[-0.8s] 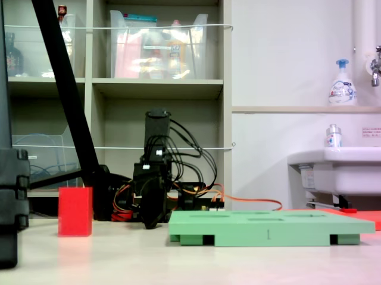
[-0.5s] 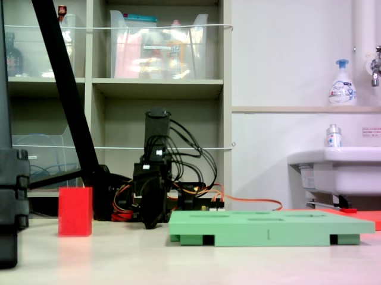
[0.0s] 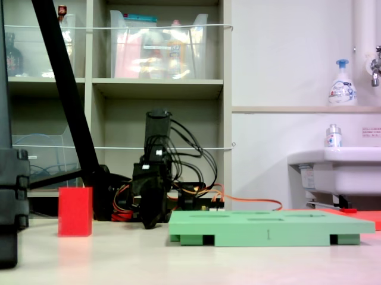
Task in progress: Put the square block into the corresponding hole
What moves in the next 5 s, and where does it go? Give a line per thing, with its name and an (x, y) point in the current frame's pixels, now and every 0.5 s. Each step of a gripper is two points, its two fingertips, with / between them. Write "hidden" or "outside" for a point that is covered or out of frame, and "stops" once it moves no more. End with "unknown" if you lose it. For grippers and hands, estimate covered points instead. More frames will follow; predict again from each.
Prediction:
red square block: (75, 212) (75, 212) (75, 212) (75, 212) (75, 212) (77, 211) (76, 209) (89, 191) (149, 170) (211, 160) (247, 178)
black robot gripper: (147, 227)/(152, 227) (122, 206)/(144, 213) (88, 165)/(132, 185) (58, 151)/(116, 180) (33, 185)/(108, 204) (47, 206)/(101, 211) (55, 205)/(98, 210) (72, 185)/(111, 192) (131, 169)/(171, 171) (193, 163)/(232, 160) (227, 183)/(266, 178)

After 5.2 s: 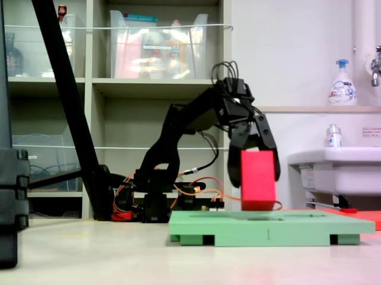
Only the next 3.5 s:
red square block: (258, 180) (264, 190) (267, 203) (268, 213) stops
black robot gripper: (236, 186)/(277, 180) (242, 197)/(282, 190) (245, 209)/(285, 202) (233, 198)/(271, 191) (183, 121)/(212, 116) (137, 56)/(156, 52) (145, 155)/(156, 153) (151, 227)/(157, 227)

